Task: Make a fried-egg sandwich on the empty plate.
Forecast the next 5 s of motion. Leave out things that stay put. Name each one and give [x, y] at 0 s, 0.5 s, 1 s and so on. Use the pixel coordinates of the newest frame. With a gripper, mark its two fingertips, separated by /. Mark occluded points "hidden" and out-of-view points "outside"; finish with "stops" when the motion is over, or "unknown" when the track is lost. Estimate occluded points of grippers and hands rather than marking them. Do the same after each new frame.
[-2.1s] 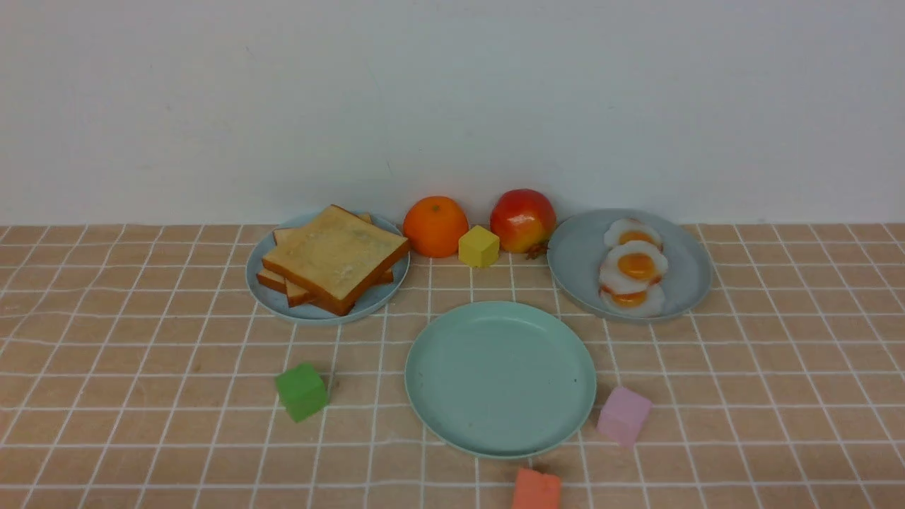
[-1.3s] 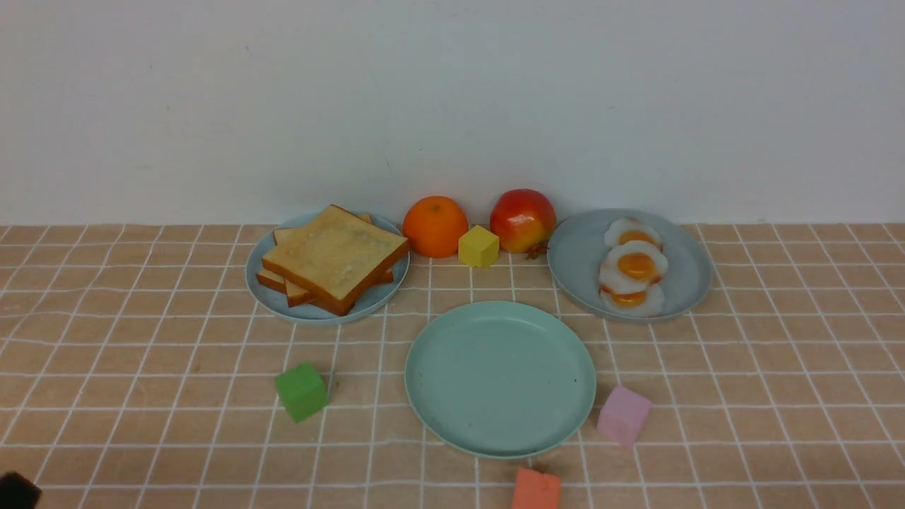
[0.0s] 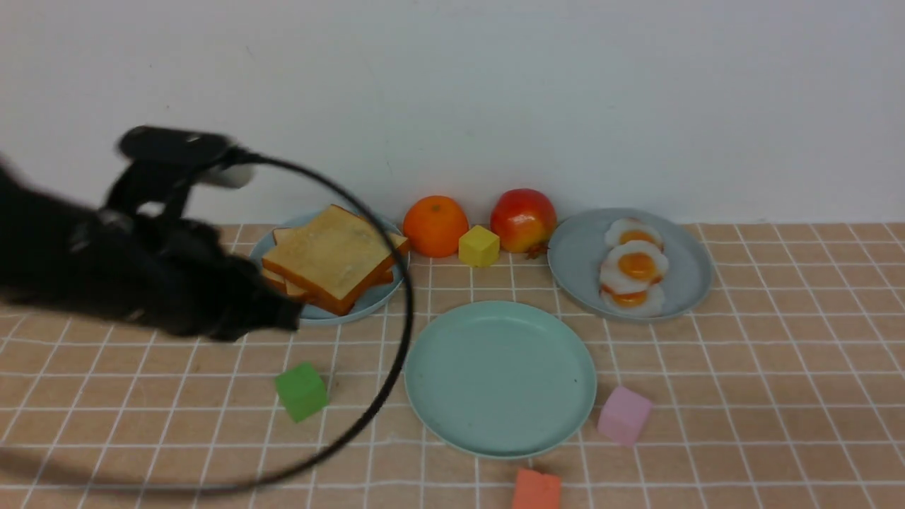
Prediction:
toast slice: [335, 256] [335, 256] [335, 256] [335, 256] [379, 213] [506, 359] [506, 368] [505, 377] [505, 385] stops
robot's left gripper: [278, 314]/[278, 314] [344, 256]/[353, 262] [341, 264]/[378, 292] [357, 276]/[360, 278] [398, 233]/[401, 236] [524, 375]/[526, 379] [513, 373]/[536, 412] [446, 155]/[451, 158] [168, 365]/[168, 365] [181, 374]/[181, 374] [182, 382]/[182, 382]
robot's right gripper: outside outside outside outside outside outside outside [788, 351]/[829, 356] [676, 260]/[707, 273] [654, 248]/[683, 265] [646, 253]/[673, 273]

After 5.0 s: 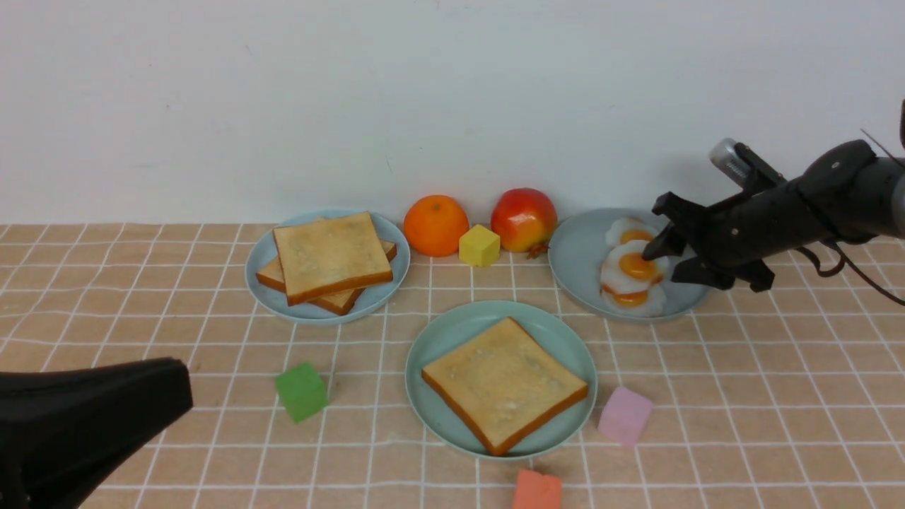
fried egg: [633, 266] [633, 266] [629, 254] [608, 252] [542, 318] [498, 361] [498, 376] stops
robot's left gripper: [182, 382]/[182, 382] [182, 382]/[182, 382] [182, 382]/[182, 382] [164, 384]/[165, 385] [142, 384]/[144, 386] [140, 384]/[144, 387] [142, 399]/[147, 403] [325, 403]/[325, 403] [344, 263]/[344, 263] [319, 255]/[336, 282] [322, 263]/[339, 291]
robot's right gripper: [646, 253]/[673, 273] [638, 252]/[662, 271] [648, 242]/[652, 245] [625, 206]/[630, 208] [496, 320]/[502, 323] [498, 335]/[506, 340] [503, 330]/[538, 345] [738, 312]/[747, 312] outside outside outside

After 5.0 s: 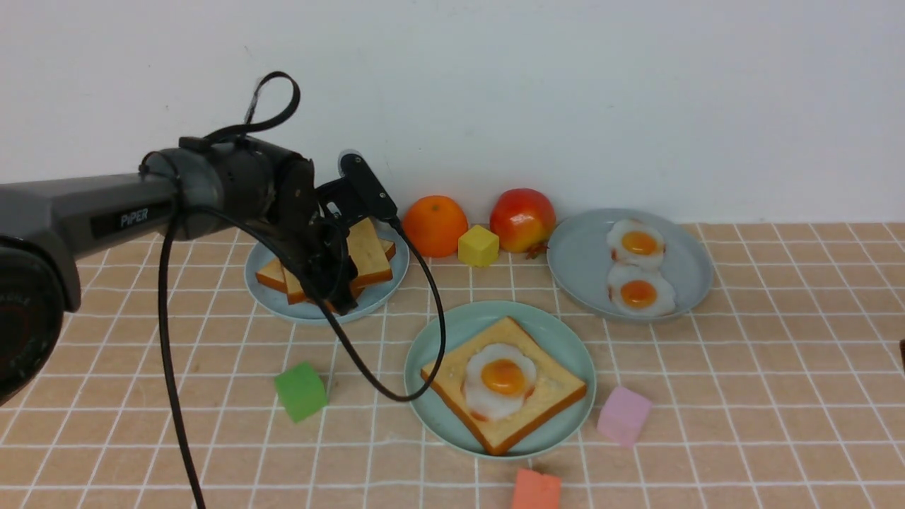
toast slice: [332, 259] [323, 249] [439, 298] [509, 361] [505, 373] stops
robot's left gripper: [322, 263]/[339, 291] [331, 273]/[332, 274] [473, 295]/[475, 296] [536, 374]/[537, 376] [535, 398]/[536, 400] [528, 393]/[551, 421] [567, 208]/[567, 208] [293, 392]/[293, 392] [243, 462]/[243, 462] [245, 472]/[245, 472] [246, 474]/[246, 474]
robot's right gripper: outside [899, 379]/outside outside outside outside outside outside outside outside outside outside

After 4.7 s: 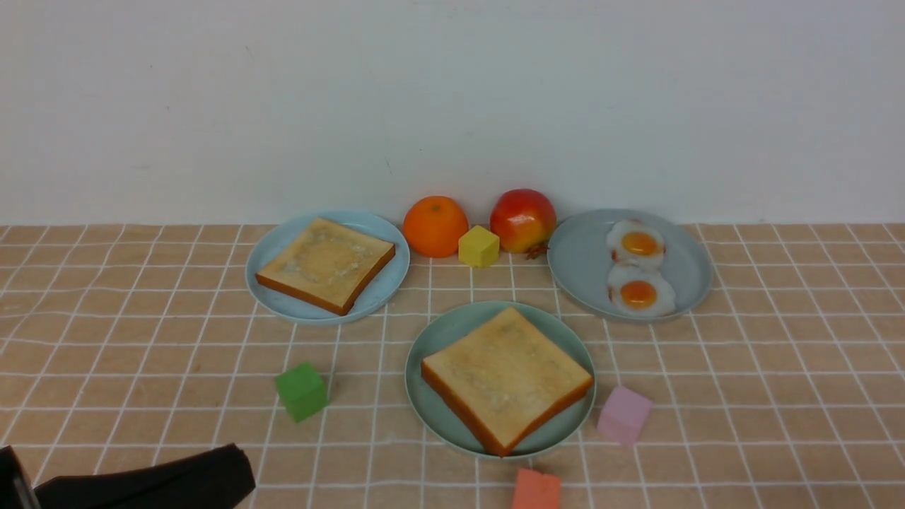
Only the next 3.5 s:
robot's left gripper: [245, 472]/[245, 472] [245, 474]/[247, 476] [246, 479]/[248, 481] [178, 439]/[178, 439] outside stops

